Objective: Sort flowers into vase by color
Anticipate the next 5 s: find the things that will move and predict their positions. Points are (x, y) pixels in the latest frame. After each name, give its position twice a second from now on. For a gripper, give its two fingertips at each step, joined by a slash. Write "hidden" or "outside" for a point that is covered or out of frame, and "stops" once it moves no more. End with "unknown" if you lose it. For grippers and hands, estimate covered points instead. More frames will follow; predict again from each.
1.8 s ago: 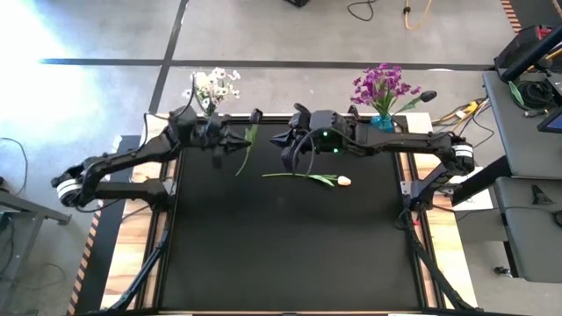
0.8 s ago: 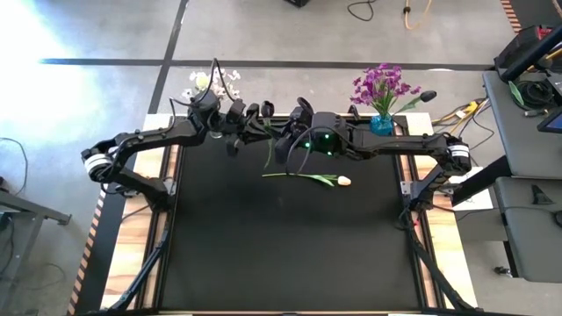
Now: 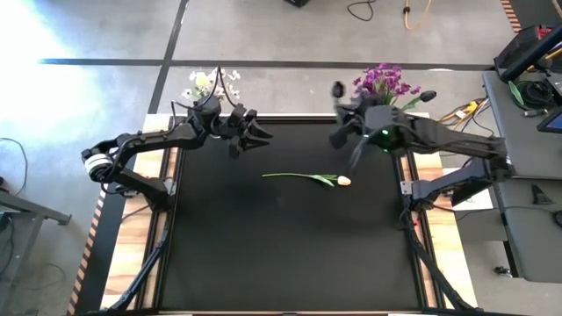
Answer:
black tulip: (341, 115) (386, 105) (395, 112) (402, 107) (404, 105) (402, 106) (400, 108) (404, 107) (399, 105) (391, 103) (390, 97)
robot's right gripper: (338, 106)/(338, 106) (386, 93)/(386, 93) (389, 102)/(389, 102) (401, 92)/(401, 92) (403, 94)/(403, 94) (401, 97)/(401, 97) (393, 99)/(393, 99) (398, 98)/(399, 98) (397, 96)/(398, 96) (389, 94)/(389, 94) (391, 85)/(391, 85)

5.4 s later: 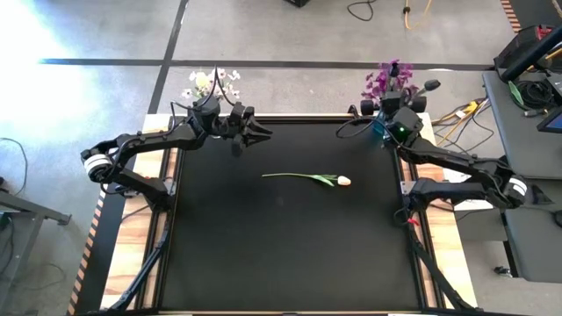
black tulip: (390, 95) (384, 95) (378, 96) (354, 105) (315, 135) (298, 157) (292, 161) stops
pale pink tulip: (314, 178) (314, 178) (314, 178) (314, 178) (314, 188) (314, 203) stops
blue glass vase: (383, 123) (381, 127) (379, 132) stops
purple flower bouquet: (390, 90) (392, 120) (394, 150) (395, 169) stops
robot's right gripper: (391, 84)/(392, 84) (399, 88)/(400, 88) (393, 87)/(393, 87) (351, 98)/(351, 98) (311, 125)/(311, 125) (306, 134)/(315, 129) (365, 133)/(374, 129) (376, 145)/(387, 142) (374, 144)/(388, 140) (376, 145)/(389, 141) (379, 147)/(389, 142)

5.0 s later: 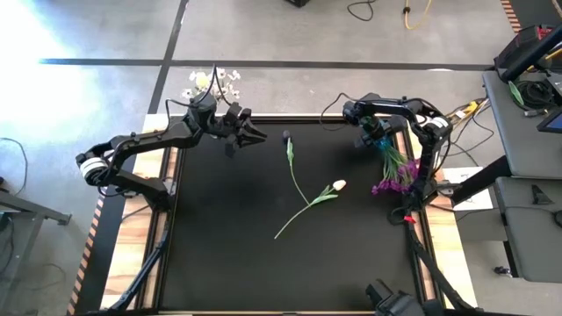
blue glass vase: (378, 134) (378, 135) (368, 138) (344, 145) (324, 143) (317, 140) (315, 140) stops
purple flower bouquet: (395, 169) (399, 170) (396, 174) (376, 177) (357, 176) (354, 173) (353, 173) (353, 173) (351, 173) (348, 172) (345, 169)
robot's left gripper: (266, 137)/(265, 140) (266, 138)/(265, 141) (266, 138)/(265, 141) (265, 139)/(264, 142) (264, 139)/(263, 142) (263, 140)/(262, 143) (262, 140)/(262, 143) (271, 137)/(271, 137) (273, 137)/(273, 137) stops
robot's right gripper: (379, 147)/(389, 142) (381, 148)/(388, 144) (377, 150)/(384, 146) (345, 156)/(351, 153) (325, 158)/(332, 155) (315, 148)/(328, 140) (329, 141)/(336, 134) (345, 167)/(349, 162) (343, 177)/(353, 165) (337, 173)/(337, 173) (336, 170)/(337, 169)

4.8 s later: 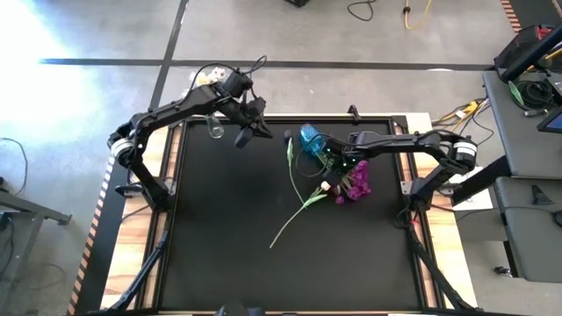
black tulip: (292, 161) (292, 161) (292, 161) (292, 161) (292, 161) (292, 161) (285, 165) (281, 168) stops
blue glass vase: (312, 140) (312, 140) (308, 136) (308, 137) (307, 136) (306, 135) (297, 141) (292, 145) stops
purple flower bouquet: (345, 171) (346, 167) (343, 162) (344, 161) (343, 161) (343, 161) (338, 162) stops
robot's left gripper: (272, 138)/(272, 138) (287, 139)/(287, 139) (299, 130)/(299, 130) (300, 129)/(300, 129) (295, 130)/(295, 130) (293, 124)/(293, 124) (294, 125)/(294, 125) (302, 141)/(302, 141) (302, 146)/(302, 147) (303, 141)/(302, 151) (303, 140)/(306, 150)
robot's right gripper: (336, 171)/(336, 171) (338, 164)/(338, 163) (336, 157)/(336, 157) (333, 156)/(338, 150) (327, 146)/(329, 143) (319, 129)/(319, 129) (305, 136)/(305, 136) (335, 129)/(335, 129) (358, 131)/(358, 131) (361, 138)/(361, 138) (361, 137)/(361, 137)

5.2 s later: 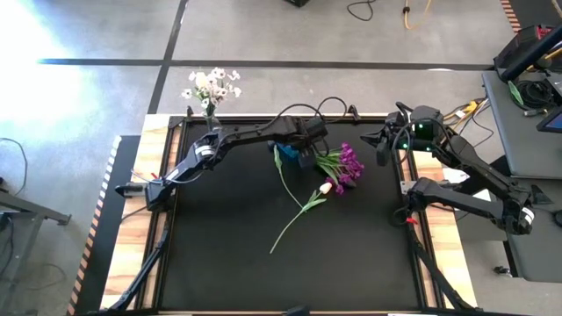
black tulip: (328, 169) (325, 169) (324, 169) (325, 172) (325, 172) (325, 172) (325, 172) (327, 175) (329, 179) stops
purple flower bouquet: (335, 163) (333, 163) (331, 164) (335, 167) (335, 167) (335, 167) (335, 166) (336, 169) (339, 175) (340, 179) (340, 181)
robot's right gripper: (361, 136)/(361, 136) (361, 136)/(361, 136) (361, 135)/(361, 135) (360, 150)/(360, 150) (357, 149)/(360, 145) (357, 147)/(359, 144) (357, 146)/(359, 144) (358, 145)/(358, 144) (358, 145)/(358, 145) (341, 166)/(344, 158) (327, 177)/(332, 167)

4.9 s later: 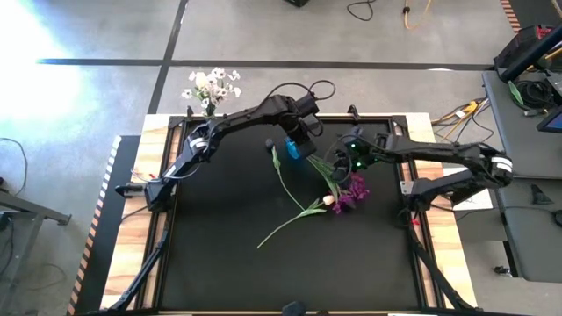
black tulip: (328, 182) (328, 182) (332, 177) (323, 170) (317, 173) (318, 187) (318, 197) stops
blue glass vase: (297, 147) (298, 147) (302, 143) (290, 144) (284, 148) (289, 153) (292, 156) stops
purple flower bouquet: (340, 181) (339, 182) (346, 175) (346, 166) (349, 165) (355, 173) (358, 178) (356, 176) (356, 171) (352, 176) (350, 178)
robot's left gripper: (306, 146)/(306, 146) (306, 146)/(306, 146) (309, 142)/(309, 143) (319, 143)/(319, 143) (323, 146)/(323, 146) (314, 140)/(314, 140) (298, 142)/(298, 142) (283, 155)/(283, 155) (275, 155)/(275, 155) (267, 151)/(267, 151) (262, 150)/(262, 150)
robot's right gripper: (328, 176)/(333, 166) (326, 177)/(331, 169) (330, 171)/(331, 170) (333, 161)/(334, 160) (329, 161)/(331, 159) (338, 164)/(339, 163) (346, 175)/(346, 175) (346, 170)/(347, 169) (345, 168)/(351, 164) (318, 153)/(328, 146) (294, 169)/(304, 163)

